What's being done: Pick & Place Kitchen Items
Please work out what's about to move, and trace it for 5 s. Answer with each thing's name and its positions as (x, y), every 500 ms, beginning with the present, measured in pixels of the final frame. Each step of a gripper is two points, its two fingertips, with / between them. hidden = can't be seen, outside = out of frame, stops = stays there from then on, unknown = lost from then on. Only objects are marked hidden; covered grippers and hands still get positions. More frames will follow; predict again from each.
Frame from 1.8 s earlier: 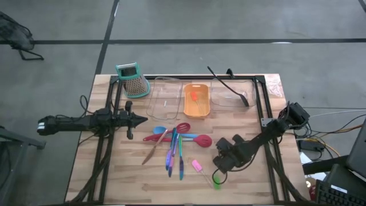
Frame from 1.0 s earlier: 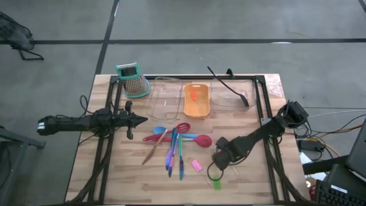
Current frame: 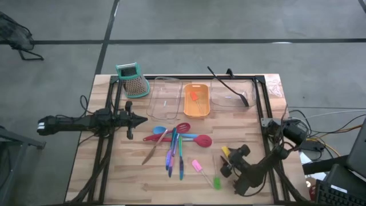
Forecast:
yellow spatula with clear handle: (230, 160) (230, 160) (231, 159) (236, 157) (237, 157) (237, 157) (237, 157) hidden hidden hidden hidden
robot's right gripper: (221, 155)/(228, 148) (223, 154)/(228, 149) (226, 150)/(227, 150) (229, 147)/(229, 147) (227, 151)/(229, 148) (225, 152)/(232, 145) (227, 149)/(231, 145) (229, 146)/(230, 146) (228, 144)/(229, 144) (223, 133)/(224, 133) (207, 108)/(208, 107)

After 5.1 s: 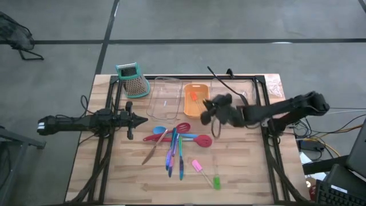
pink spatula with clear handle: (202, 173) (202, 173) (202, 173) (202, 173) (202, 173) (202, 173) (202, 173) (202, 173) (202, 173) (202, 172) (202, 158)
robot's right gripper: (204, 102)/(204, 101) (190, 91)/(190, 90) (190, 88)/(191, 88) (189, 94)/(192, 92) (188, 110)/(192, 104) (190, 144)/(194, 134) (194, 169)/(199, 157) (193, 170)/(199, 160) (194, 168)/(199, 161) (197, 164)/(197, 163) (196, 159)/(197, 158)

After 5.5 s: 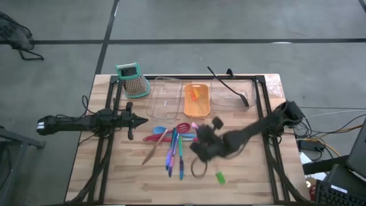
pink spatula with clear handle: (202, 135) hidden hidden hidden hidden hidden hidden (196, 103) stops
robot's right gripper: (196, 126)/(197, 125) (194, 99)/(195, 99) (193, 93)/(194, 93) (191, 92)/(192, 91) (190, 92)/(193, 90) (191, 101)/(196, 97) (191, 128)/(196, 121) (200, 159)/(205, 150) (216, 174)/(219, 165) (214, 180)/(218, 172) (217, 177)/(219, 173)

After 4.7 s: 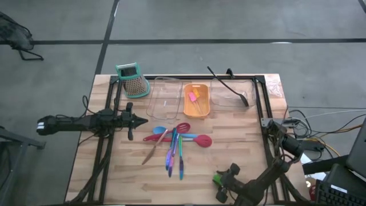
green spatula with clear handle: (213, 172) (214, 170) (217, 167) hidden hidden hidden hidden hidden hidden (197, 105) (197, 105)
robot's right gripper: (215, 180)/(218, 173) (218, 174)/(219, 173) (219, 168)/(219, 167) (212, 149)/(213, 148) (205, 117)/(206, 117) (200, 102)/(202, 102) (198, 104)/(201, 103) (195, 106)/(201, 102) (194, 108)/(199, 103) (196, 115)/(196, 115) (208, 128)/(208, 128)

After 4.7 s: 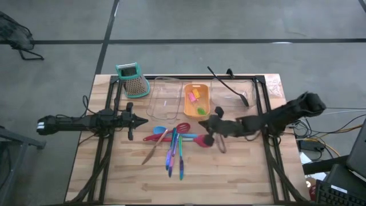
robot's left gripper: (147, 121)/(148, 121) (148, 121)/(148, 121) (148, 121)/(148, 121) (148, 121)/(148, 121) (148, 121)/(148, 121) (148, 121)/(148, 121) (148, 121)/(148, 121) (148, 118)/(148, 119) (149, 122)/(149, 124) (150, 131)/(149, 137) (156, 141)/(158, 148)
robot's right gripper: (198, 122)/(199, 122) (214, 129)/(214, 129) (224, 129)/(224, 128) (229, 126)/(229, 126) (233, 129)/(233, 129) stops

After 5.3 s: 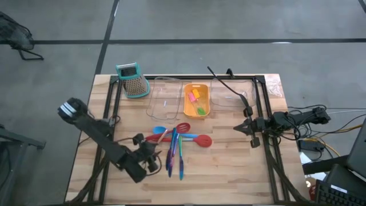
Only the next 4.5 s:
copper table knife: (155, 147) (155, 147) (155, 147) (155, 147) (155, 147) (155, 147) (156, 147) (157, 138) (159, 126) (161, 111)
robot's left gripper: (158, 144)/(161, 151) (159, 145)/(163, 151) (156, 143)/(161, 148) (155, 143)/(159, 148) (155, 142)/(158, 147) (156, 144)/(157, 145) (159, 144)/(160, 146) (161, 142)/(162, 143) (161, 125)/(162, 127) (161, 110)/(162, 111)

